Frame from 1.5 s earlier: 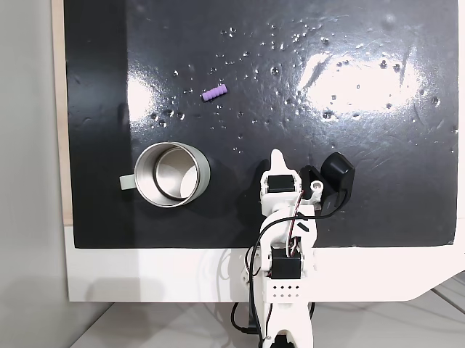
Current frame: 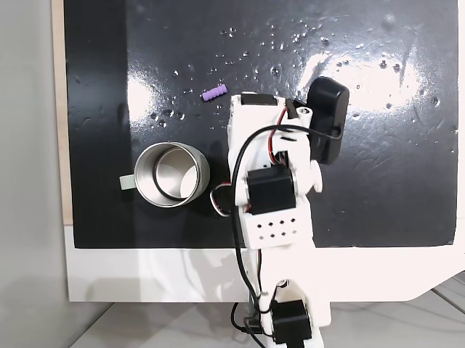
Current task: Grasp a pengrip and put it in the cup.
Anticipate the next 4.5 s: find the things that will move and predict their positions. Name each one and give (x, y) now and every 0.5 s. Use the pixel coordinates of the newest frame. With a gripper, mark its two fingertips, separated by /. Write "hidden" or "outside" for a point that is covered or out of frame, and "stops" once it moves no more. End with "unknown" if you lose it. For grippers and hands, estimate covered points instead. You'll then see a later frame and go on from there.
gripper: (245, 98)/(245, 98) (233, 99)/(237, 81) (224, 97)/(226, 77) (223, 99)/(224, 81) (219, 101)/(218, 88) (219, 102)/(219, 101) (218, 97)/(218, 96) (208, 112)/(208, 111) (164, 164)/(163, 163) (169, 173)/(161, 163)

